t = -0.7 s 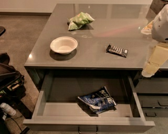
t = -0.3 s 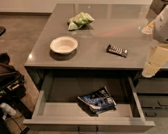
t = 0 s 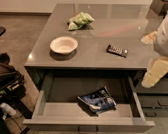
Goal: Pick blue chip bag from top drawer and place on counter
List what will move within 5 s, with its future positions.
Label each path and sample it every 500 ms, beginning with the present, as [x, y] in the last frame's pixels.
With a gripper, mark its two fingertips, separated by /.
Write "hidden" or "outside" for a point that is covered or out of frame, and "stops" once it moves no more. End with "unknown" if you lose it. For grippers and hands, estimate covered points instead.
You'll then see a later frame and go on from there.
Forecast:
blue chip bag: [99, 101] [99, 101] [99, 101] [99, 101] [98, 101] [98, 101] [97, 101] [96, 101] [95, 100] [95, 100] [96, 98]
robot gripper: [142, 41]/[145, 85] [135, 63]/[134, 101] [133, 71]/[128, 107] [129, 74]/[123, 107] [119, 79]/[113, 109] [108, 83]/[103, 111] [103, 86]/[98, 109] [100, 89]/[96, 106] [98, 90]/[95, 104] [97, 91]/[95, 103] [98, 90]/[97, 99]

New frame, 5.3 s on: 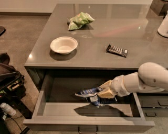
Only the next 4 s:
blue chip bag: [97, 96] [99, 88] [99, 76] [97, 72] [91, 62] [83, 54] [80, 51] [81, 49] [80, 49]
white paper bowl: [64, 45] [64, 45] [64, 45] [64, 45] [64, 45] [63, 44] [62, 43] [61, 43] [60, 42]
robot gripper: [99, 88]/[98, 94] [99, 79]/[99, 86] [98, 64]/[97, 73] [96, 60]/[96, 68] [90, 51]/[90, 59] [82, 44]/[83, 52] [81, 40]/[82, 47] [81, 37]/[82, 46] [80, 37]/[83, 48]

